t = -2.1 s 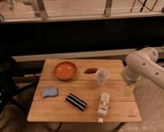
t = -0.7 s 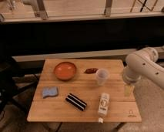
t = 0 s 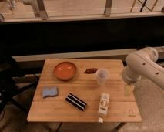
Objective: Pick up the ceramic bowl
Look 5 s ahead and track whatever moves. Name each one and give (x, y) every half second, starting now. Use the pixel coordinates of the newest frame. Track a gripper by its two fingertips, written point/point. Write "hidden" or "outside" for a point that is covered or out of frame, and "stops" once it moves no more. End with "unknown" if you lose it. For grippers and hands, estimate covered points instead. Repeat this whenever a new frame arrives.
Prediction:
robot's right gripper: (127, 96)/(122, 77) (127, 96)/(122, 77) (127, 96)/(122, 77) (127, 96)/(122, 77) (120, 93)/(115, 75) (114, 90)/(108, 72) (105, 88)/(99, 71) (100, 86)/(93, 70) (95, 85)/(88, 70) (92, 85)/(84, 70) (90, 85)/(81, 70)

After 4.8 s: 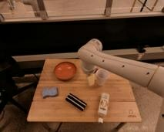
robot's right gripper: (91, 85)/(83, 70) (89, 85)/(80, 71) (87, 86)/(78, 72) (86, 86)/(77, 72) (85, 86)/(75, 73) (84, 85)/(74, 73) (83, 84)/(73, 72) (83, 83)/(73, 72) (82, 83)/(73, 71) stops

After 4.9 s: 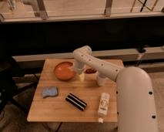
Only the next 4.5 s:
robot's right gripper: (81, 83)/(72, 72) (81, 83)/(72, 72) (81, 83)/(72, 73) (81, 83)/(72, 73) (82, 83)/(72, 74) (82, 83)/(72, 74) (81, 83)/(73, 76) (79, 81)/(75, 78) (77, 77)/(77, 76) (77, 76)/(76, 75)

